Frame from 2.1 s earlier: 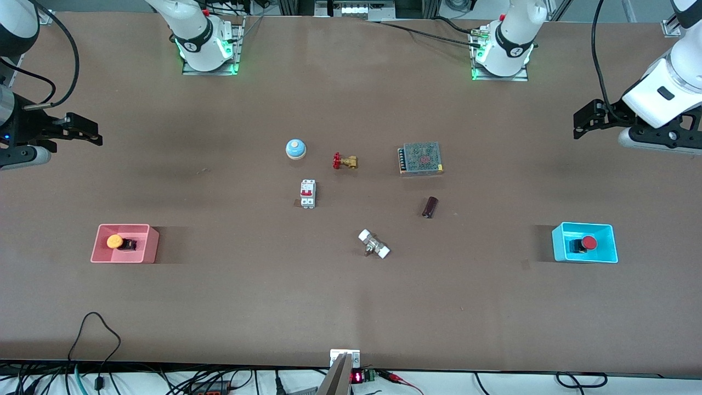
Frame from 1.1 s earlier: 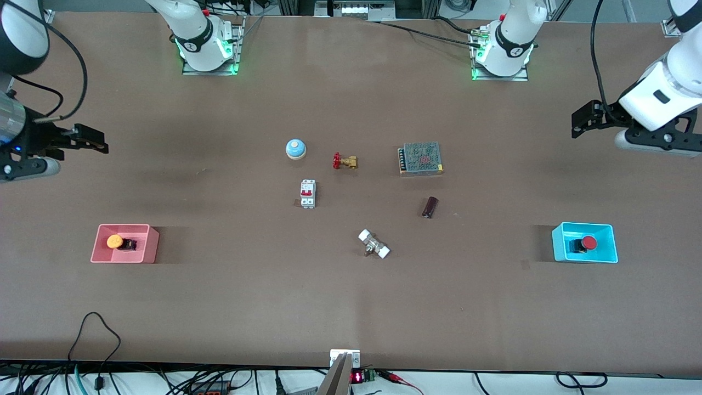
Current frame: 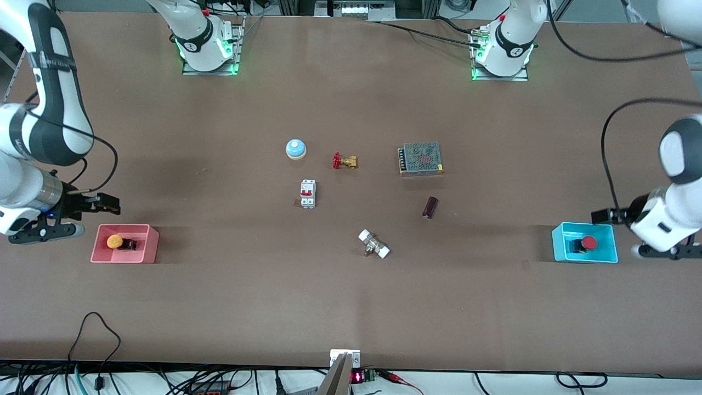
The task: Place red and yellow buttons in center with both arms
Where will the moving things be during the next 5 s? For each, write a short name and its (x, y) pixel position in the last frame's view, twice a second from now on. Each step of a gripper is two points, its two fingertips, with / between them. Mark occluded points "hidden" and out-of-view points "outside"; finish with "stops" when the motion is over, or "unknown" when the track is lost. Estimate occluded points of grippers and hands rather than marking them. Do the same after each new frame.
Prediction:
yellow push button: (121, 242) (121, 242) (121, 242) (121, 242) (121, 242) (121, 242) (118, 245) (117, 245) (107, 222) (177, 204) (220, 202)
red push button: (586, 244) (586, 244) (586, 244) (586, 244) (586, 244) (586, 244) (607, 235) hidden hidden hidden hidden
robot's left gripper: (594, 222)/(633, 222) (578, 252)/(612, 255) (574, 249)/(606, 251) (569, 243)/(594, 245) (571, 247)/(592, 248) (575, 248)/(587, 248) (595, 239)/(608, 240) (548, 220)/(560, 221) (471, 203)/(483, 202) (453, 206)/(464, 205) (451, 204)/(467, 202)
robot's right gripper: (82, 217)/(117, 212) (89, 234)/(123, 230) (90, 242)/(123, 237) (93, 243)/(126, 238) (99, 242)/(131, 238) (103, 242)/(131, 238) (112, 242)/(126, 240) (111, 243)/(123, 241) (99, 215)/(112, 212) (171, 200)/(183, 198) (214, 199)/(225, 197)

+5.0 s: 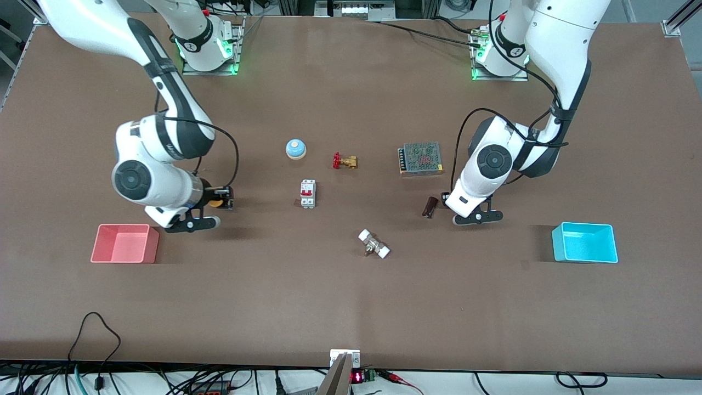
yellow push button: (220, 202) (236, 204) stops
robot's left gripper: (451, 204)/(468, 202) (453, 205)/(484, 202) (507, 196)/(545, 198) (548, 169)/(591, 172) (581, 145)/(625, 144) (580, 138)/(624, 138) stops
robot's right gripper: (215, 199)/(226, 197) (231, 202)/(242, 201) (233, 203)/(243, 202) (225, 204)/(249, 202) (201, 215)/(231, 214) (117, 192)/(152, 193) (69, 157)/(109, 159) (69, 149)/(109, 150) (70, 148)/(110, 149) (70, 148)/(110, 149) (68, 154)/(107, 155)

